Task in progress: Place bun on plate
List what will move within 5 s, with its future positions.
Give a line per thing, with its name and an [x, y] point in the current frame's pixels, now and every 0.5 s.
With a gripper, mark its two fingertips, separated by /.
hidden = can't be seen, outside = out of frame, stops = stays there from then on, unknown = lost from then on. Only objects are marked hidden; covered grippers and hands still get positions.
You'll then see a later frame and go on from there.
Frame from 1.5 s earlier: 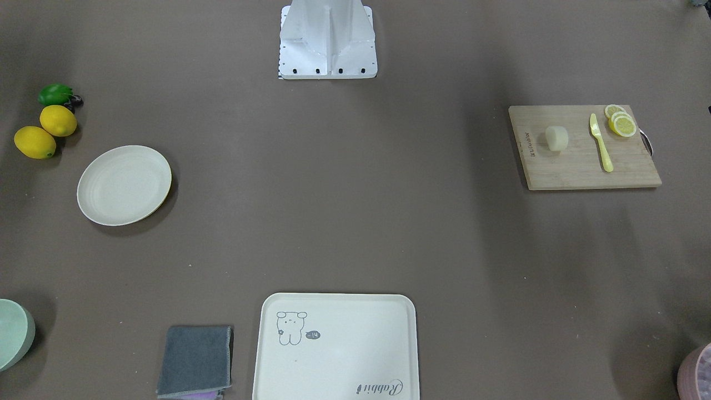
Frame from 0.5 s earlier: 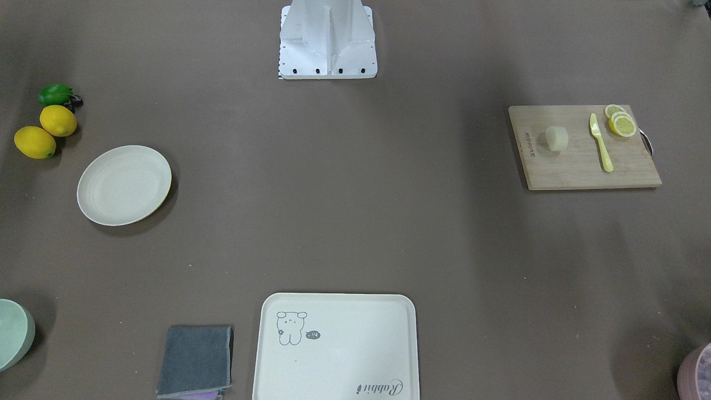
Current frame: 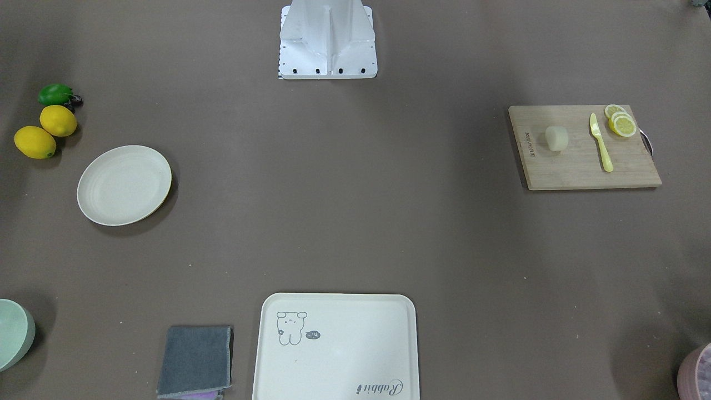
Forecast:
robot's right gripper: outside outside outside outside [0, 157]/outside [70, 172]/[33, 171] [90, 175]/[62, 173] [96, 177]/[71, 175] [99, 182]/[81, 182] [98, 178]/[90, 177] [98, 178]/[97, 178]

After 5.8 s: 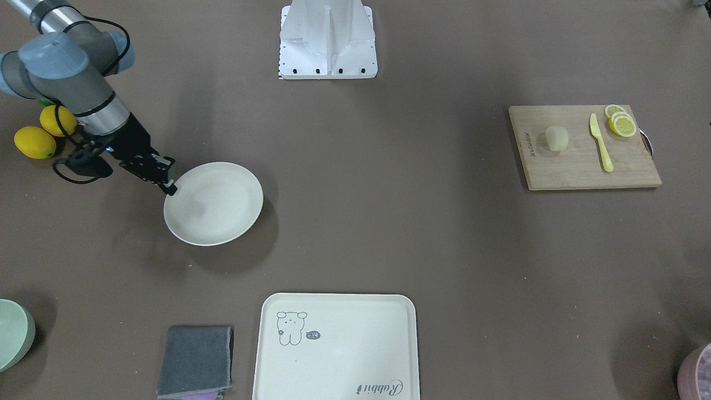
round white plate: [213, 203] [266, 188] [318, 172] [342, 165] stops
pale steamed bun: [557, 138] [557, 138] [557, 138] [557, 138] [557, 138] [556, 138] [554, 138] [551, 139] [524, 142] [447, 150] [370, 158]
robot's left gripper: outside outside outside/[710, 129] [709, 154]/[668, 137] [612, 167]/[576, 157] [594, 154]/[559, 146] [583, 139]/[554, 130] [561, 140]/[536, 133] [542, 137]/[538, 136] [479, 150]/[475, 149] [374, 158]/[371, 157]
robot's right gripper: [183, 196]/[181, 196] [269, 178]/[267, 178] [310, 155]/[299, 154] [283, 162]/[245, 156] [175, 168]/[127, 167] [35, 156]/outside outside outside outside stops

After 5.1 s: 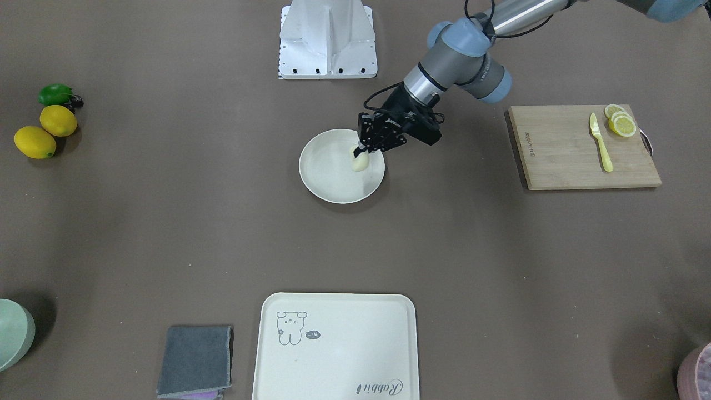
pale steamed bun: [360, 159] [354, 158] [347, 157] [339, 156] stops
robot's left gripper: [363, 157]/[360, 156] [349, 158]/[332, 152] [364, 140]/[331, 129] [453, 147]/[412, 137] [635, 176]/[586, 161] outside outside outside outside outside outside

